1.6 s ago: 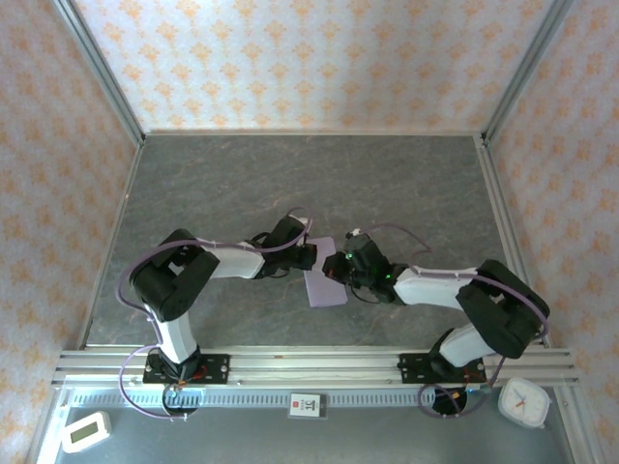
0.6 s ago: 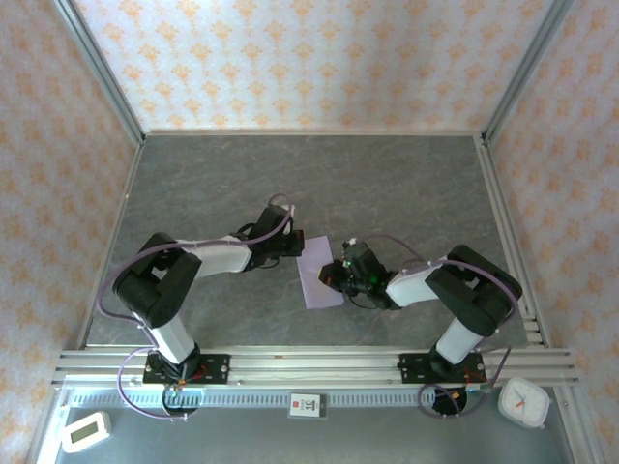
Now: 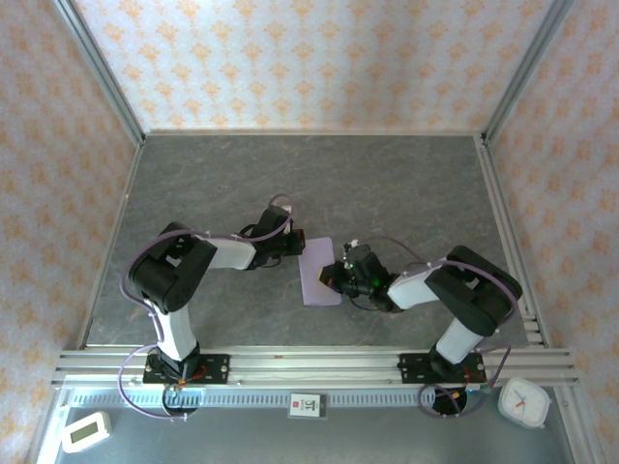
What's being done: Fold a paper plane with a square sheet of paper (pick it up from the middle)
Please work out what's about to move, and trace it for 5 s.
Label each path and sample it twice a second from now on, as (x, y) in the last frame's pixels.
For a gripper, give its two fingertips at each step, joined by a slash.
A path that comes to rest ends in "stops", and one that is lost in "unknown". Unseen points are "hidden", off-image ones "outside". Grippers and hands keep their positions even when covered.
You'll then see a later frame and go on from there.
purple folded paper: (318, 272) (317, 269) (316, 267) (317, 266) (318, 264) (318, 264) (318, 264) (318, 261) (318, 259) stops
robot's left gripper: (302, 240)/(302, 240) (300, 225)/(303, 225) (307, 261)/(309, 261) (308, 263)/(308, 263) (307, 261)/(308, 262) (307, 261)/(308, 261) (307, 261)/(308, 261) (308, 261)/(308, 262) (308, 256)/(310, 256) (307, 259)/(323, 266) (323, 273)/(342, 287)
robot's right gripper: (320, 276)/(320, 276) (330, 263)/(337, 267) (337, 279)/(347, 284) (335, 280)/(346, 285) (333, 280)/(339, 283) (327, 274)/(336, 278) (326, 268)/(333, 272) (328, 267)/(333, 271) (327, 263)/(327, 263) (328, 257)/(328, 257) (329, 257)/(329, 257)

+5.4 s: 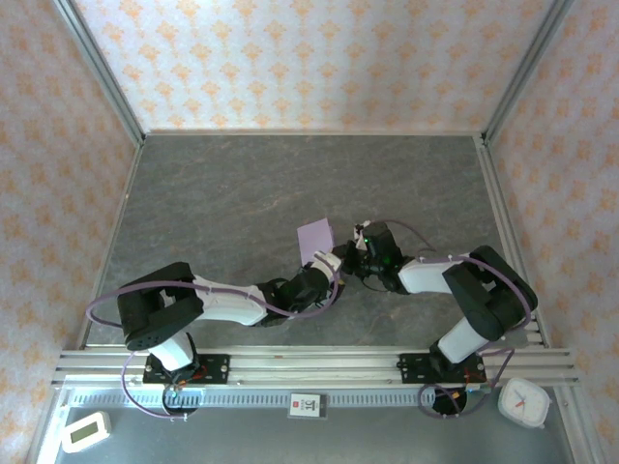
robot's left gripper: (323, 269)/(340, 280) (334, 271)/(335, 272) (332, 273)/(333, 273) (330, 279)/(330, 279) (325, 273)/(325, 273) (314, 267)/(315, 267) (311, 266)/(311, 266) stops
robot's right gripper: (329, 257)/(329, 257) (330, 259)/(330, 260) (344, 243)/(351, 249) (326, 235)/(326, 235) (325, 249)/(325, 249) (324, 248)/(324, 248) (324, 248)/(324, 248) (324, 248)/(324, 248) (325, 248)/(325, 248) (326, 248)/(326, 248) (317, 263)/(317, 263)

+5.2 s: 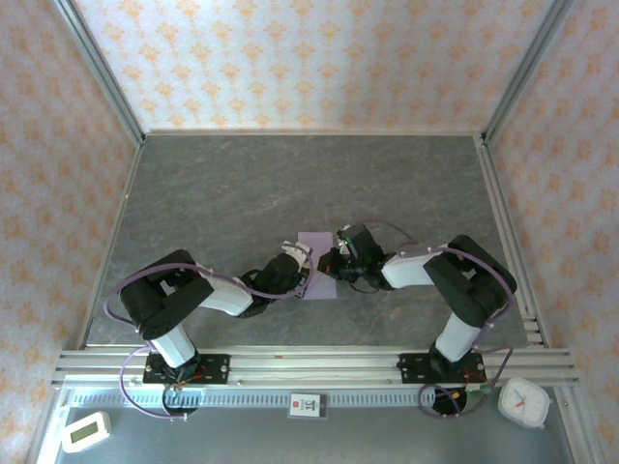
robot's left gripper: (306, 267)/(307, 268) (305, 267)/(305, 267) (304, 267)/(305, 267) (304, 267)/(305, 267) (303, 265)/(304, 266) (308, 261)/(308, 261) (311, 283)/(311, 284) (311, 281)/(312, 281) (305, 285)/(306, 285) (293, 291)/(293, 291) (319, 277)/(320, 278)

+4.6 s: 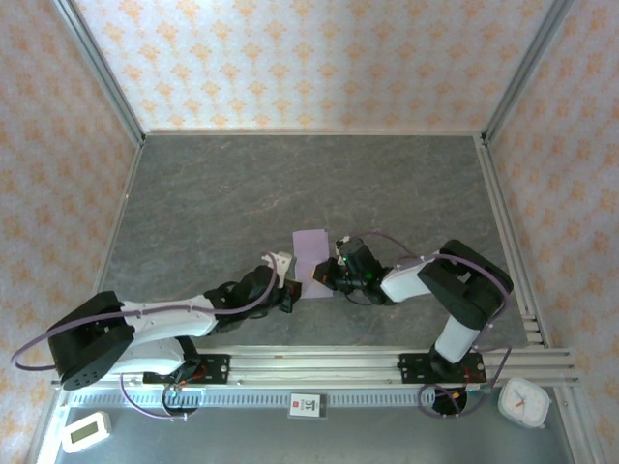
robot's left gripper: (301, 284)/(301, 284) (318, 278)/(319, 278) (311, 285)/(312, 285) (311, 289)/(311, 290) (310, 288)/(311, 288) (299, 295)/(299, 295) (306, 264)/(307, 264) stops
robot's right gripper: (314, 275)/(314, 275) (315, 274)/(315, 274) (315, 274)/(315, 274) (315, 274)/(315, 274) (315, 274)/(315, 274) (315, 275)/(315, 275) (315, 275)/(315, 275) (315, 275)/(315, 275) (324, 261)/(334, 267) (330, 275)/(340, 281) (323, 266)/(324, 266)

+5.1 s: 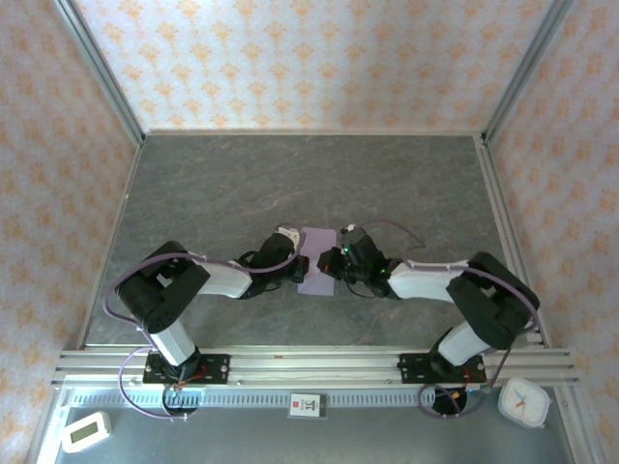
purple folded paper: (318, 261) (318, 261) (318, 261) (317, 261) (315, 261) (312, 260) (311, 259) (330, 240) (338, 240) (333, 257) (331, 265)
robot's left gripper: (307, 261)/(307, 262) (307, 261)/(307, 262) (315, 252)/(316, 252) (313, 278)/(313, 278) (317, 277)/(318, 277) (313, 281)/(313, 281) (312, 282)/(312, 282) (311, 282)/(312, 282) (308, 283)/(309, 283) (325, 252)/(325, 252) (320, 265)/(321, 265)
robot's right gripper: (319, 262)/(319, 262) (322, 264)/(322, 264) (322, 264)/(322, 264) (322, 264)/(322, 264) (321, 264)/(321, 264) (320, 264)/(320, 264) (318, 260)/(318, 260) (332, 244)/(333, 244) (347, 238)/(347, 238) (338, 264)/(338, 264) (339, 265)/(339, 265)

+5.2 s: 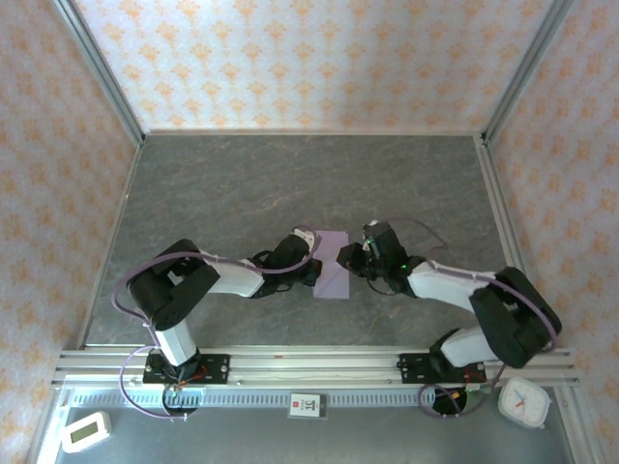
robot's right gripper: (339, 257)/(342, 259) (348, 274)/(359, 280) (342, 257)/(342, 257) (340, 260)/(340, 260) (341, 255)/(341, 255) (343, 254)/(343, 254) (347, 267)/(358, 274) (338, 275)/(349, 281) (334, 272)/(346, 278) (334, 271)/(345, 277) (323, 254)/(335, 260)

